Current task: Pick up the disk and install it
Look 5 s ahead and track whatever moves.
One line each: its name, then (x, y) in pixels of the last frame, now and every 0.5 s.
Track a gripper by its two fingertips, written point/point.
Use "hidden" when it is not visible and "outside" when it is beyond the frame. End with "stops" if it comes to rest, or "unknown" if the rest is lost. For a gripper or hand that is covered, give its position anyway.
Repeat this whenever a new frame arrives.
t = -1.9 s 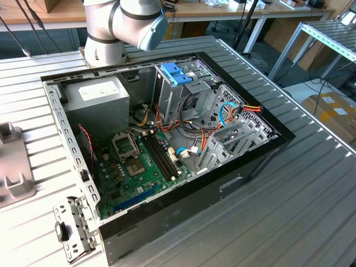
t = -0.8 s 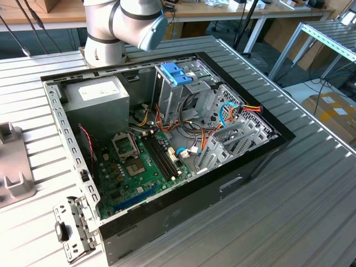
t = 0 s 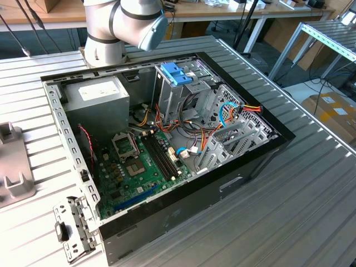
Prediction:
hard disk in blue caddy: hidden hidden hidden hidden (1, 111) (1, 110) (1, 109) (1, 107) (1, 106) stops

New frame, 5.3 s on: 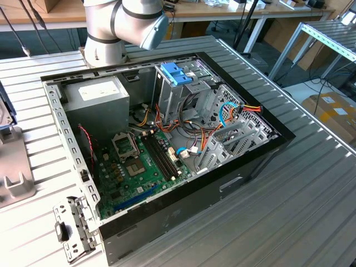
hard disk in blue caddy: (2, 103) (2, 103) (2, 102) (2, 101) (2, 99) (2, 97) (3, 90) (4, 86) (4, 85) stops

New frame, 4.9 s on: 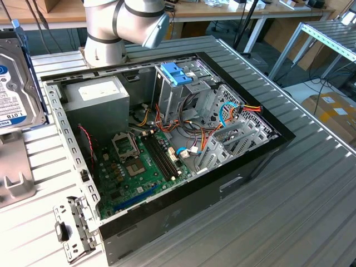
hard disk in blue caddy: (6, 84) (7, 84) (8, 83) (9, 83) (10, 83) (13, 83) (16, 82) (18, 82) (21, 82) (23, 82) (25, 82)

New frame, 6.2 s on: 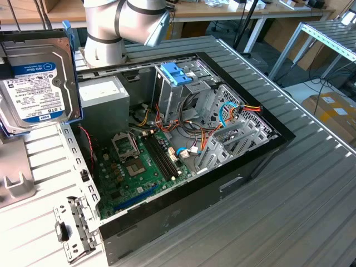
hard disk in blue caddy: (31, 81) (36, 81) (40, 80) (44, 79) (47, 79) (51, 78) (55, 78) (56, 78) (58, 77) (60, 77) (63, 76)
gripper: (6, 67)/(9, 81) (10, 67)/(14, 80) (15, 66)/(19, 80) (20, 65)/(24, 79) (26, 64)/(30, 78) (31, 63)/(36, 77) (35, 63)/(40, 76) (36, 63)/(41, 76) (38, 62)/(43, 75) (40, 62)/(45, 75) (44, 61)/(49, 74)

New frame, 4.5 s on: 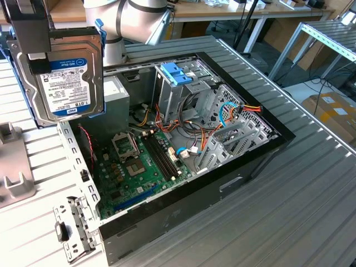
hard disk in blue caddy: (60, 77) (63, 76) (66, 76) (69, 75) (71, 75) (74, 74) (77, 74) (80, 74) (83, 73) (86, 73) (89, 72)
gripper: (40, 62)/(45, 75) (44, 61)/(49, 74) (47, 61)/(53, 74) (50, 61)/(55, 73) (53, 60)/(58, 73) (56, 60)/(62, 72) (59, 59)/(65, 72) (62, 59)/(67, 71) (65, 58)/(71, 70) (67, 58)/(73, 70) (70, 58)/(76, 69)

